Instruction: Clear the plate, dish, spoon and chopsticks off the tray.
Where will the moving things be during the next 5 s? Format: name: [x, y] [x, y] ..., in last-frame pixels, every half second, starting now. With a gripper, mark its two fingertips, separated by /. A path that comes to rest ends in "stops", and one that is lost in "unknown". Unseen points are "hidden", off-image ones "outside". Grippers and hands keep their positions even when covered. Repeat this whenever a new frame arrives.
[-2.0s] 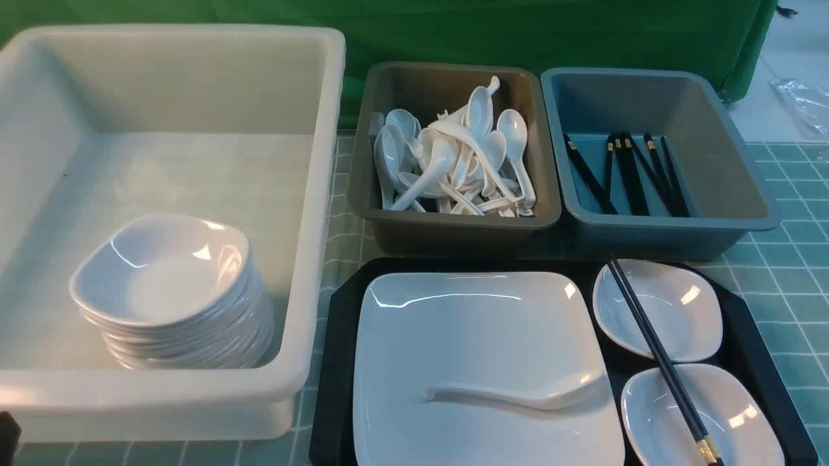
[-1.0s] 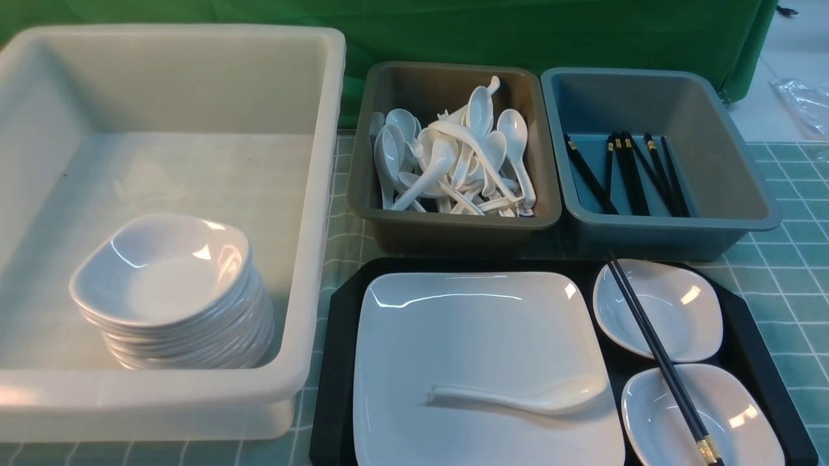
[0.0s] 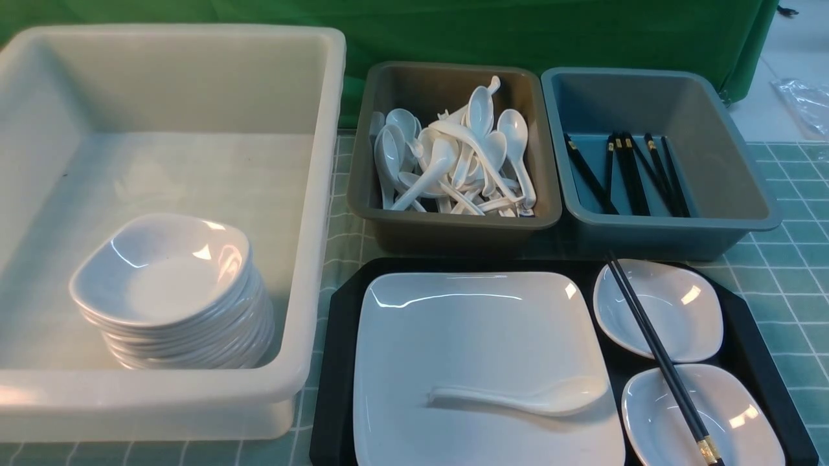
black chopsticks: [665, 362] [665, 362] [665, 362] [665, 364] [667, 337] [674, 115] [634, 141] [616, 179] stops
small white dish: [702, 425] [702, 425] [702, 425] [702, 425] [702, 425] [702, 425] [702, 425] [702, 425] [702, 425] [704, 425] [663, 342]
robot's left gripper: outside [47, 317]/[49, 317] [218, 354]/[220, 355] [220, 342]/[222, 344] [222, 342]/[224, 344] [221, 222]/[223, 223] [235, 235]/[237, 236] [237, 244]/[239, 246] [240, 254]/[242, 255] [241, 257]/[243, 258] [217, 258]/[220, 260]
robot's right gripper: outside outside [733, 419]/[769, 411] [676, 432]/[719, 421] [692, 440]/[704, 435] [669, 151]/[683, 149] [616, 140]/[655, 139] [690, 309]/[713, 295] outside/[684, 448] outside [696, 446]/[701, 440]

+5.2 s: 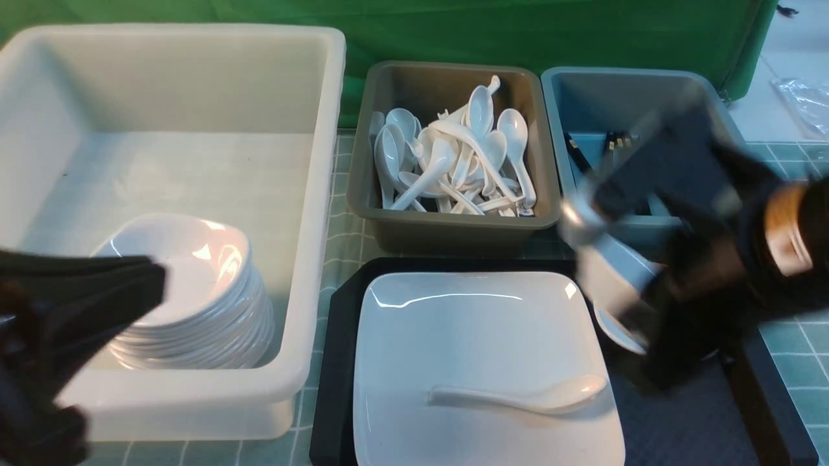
small white dish: [635, 287] [225, 216] [159, 261] stops
small white dish: [658, 309] [658, 309] hidden [658, 309] [658, 309] [658, 309] [663, 298] [533, 211] [248, 220] [162, 252] [162, 252]
robot's left gripper: [147, 282]/[149, 283] outside outside outside [56, 326]/[59, 328] [54, 314]/[57, 316] [56, 332]/[59, 334] [17, 319]/[19, 321] outside outside [212, 400]/[214, 402]
robot's right gripper: [624, 320]/[629, 313] [174, 267]/[176, 258] [157, 311]/[168, 258] [404, 223]/[427, 169] [654, 362]/[682, 319] [623, 368]/[645, 325] [631, 348]/[638, 334] [519, 246]/[523, 240] [141, 256]/[144, 248] [119, 314]/[145, 243] [433, 235]/[435, 232]

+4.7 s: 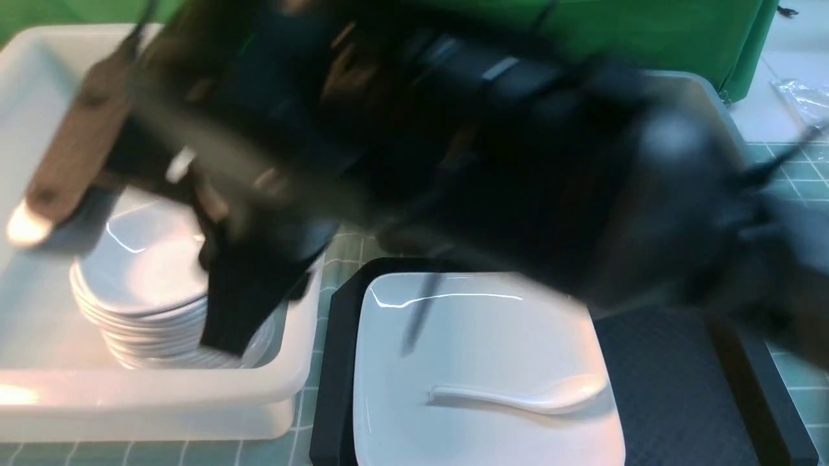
white soup spoon: [522, 396] [522, 396] [522, 396] [518, 398] [503, 359] [478, 256] [453, 153] [448, 132] stops
robot's left gripper: outside [327, 458]/[328, 461] [482, 406]/[484, 424] [462, 371]/[463, 416] [461, 332]/[462, 341] [429, 96]/[436, 100] [396, 140]/[426, 158] [429, 427]/[429, 430] [386, 454]/outside [376, 432]/outside [406, 423]/outside
robot's right gripper: [260, 269]/[277, 224] [605, 319]/[608, 315] outside outside outside outside outside outside outside outside outside

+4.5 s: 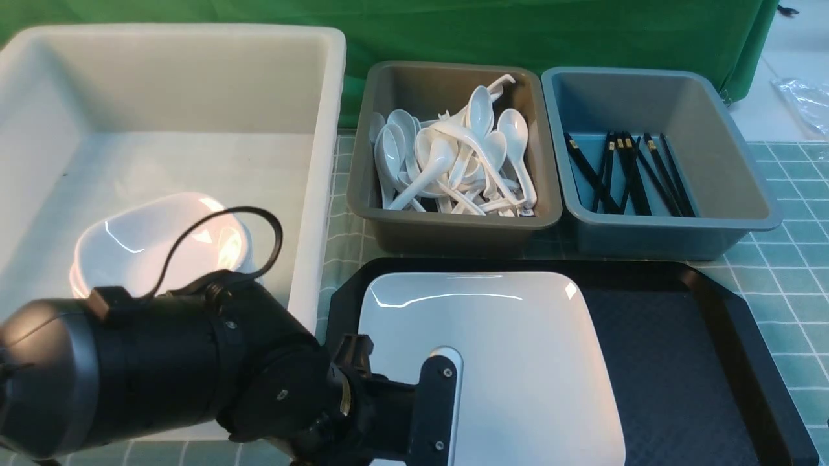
white square plate: [486, 381] [489, 391] [492, 401] [495, 412] [495, 395] [473, 262] [254, 84] [199, 118] [143, 151] [116, 176] [130, 189]
robot's left gripper: [376, 432]/outside [406, 423]/outside [404, 434]/[395, 463] outside [401, 447]/[400, 453] [406, 300]/[405, 307] [155, 107]/[157, 112] [132, 144]/[134, 147] [140, 158]/[149, 170] [142, 139]/[173, 172] [176, 31]/[189, 38]

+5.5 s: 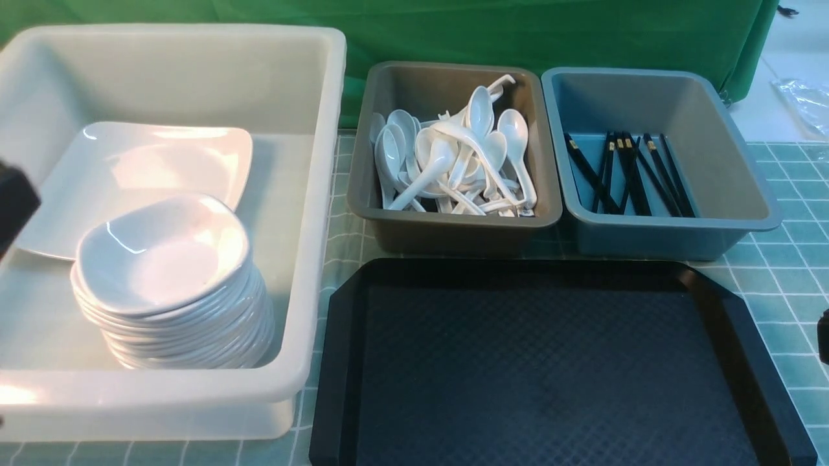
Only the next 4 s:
robot's left gripper: [9, 202]/[10, 203] [83, 316]/[85, 317] [92, 330]/[94, 332] [94, 334]/[96, 335] [97, 341]/[99, 342] [43, 309]/[46, 312] outside [8, 432]/[11, 431] [7, 431]/[10, 431]

